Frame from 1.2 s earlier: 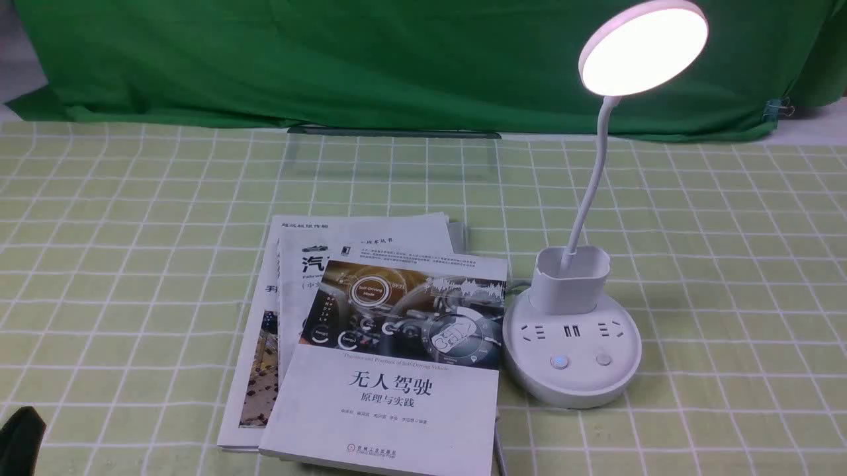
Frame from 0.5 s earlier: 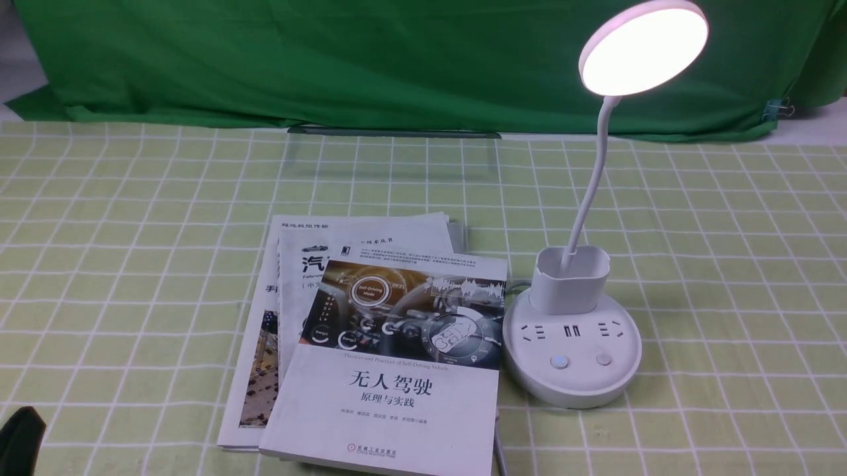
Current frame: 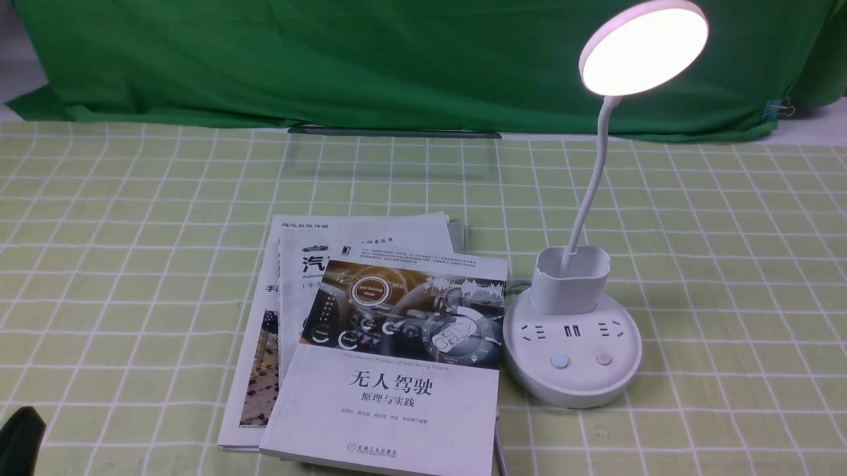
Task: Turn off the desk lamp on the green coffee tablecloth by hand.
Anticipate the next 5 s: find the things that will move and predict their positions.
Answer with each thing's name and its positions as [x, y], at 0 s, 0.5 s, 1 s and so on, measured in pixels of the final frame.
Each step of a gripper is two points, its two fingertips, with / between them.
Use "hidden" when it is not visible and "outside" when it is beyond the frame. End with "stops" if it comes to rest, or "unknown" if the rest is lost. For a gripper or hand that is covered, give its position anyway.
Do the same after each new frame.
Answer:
robot's right gripper: outside outside outside [670, 335]/[675, 333] [591, 320]/[596, 318] [601, 331]/[605, 329] [612, 285]/[616, 283] [604, 304]/[609, 303] [598, 301]/[602, 300] [620, 274]/[625, 273] [710, 295]/[715, 293]

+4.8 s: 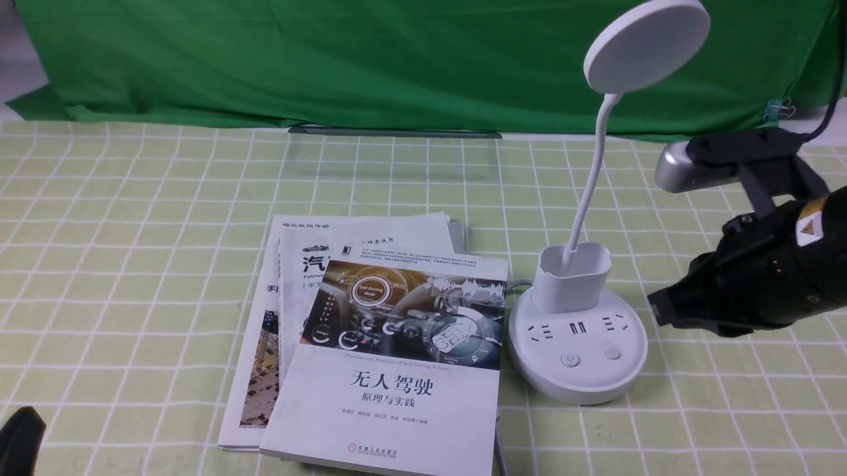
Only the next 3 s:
robot's right gripper: [665, 266]/[671, 264] [766, 334]/[774, 331] outside outside outside outside outside

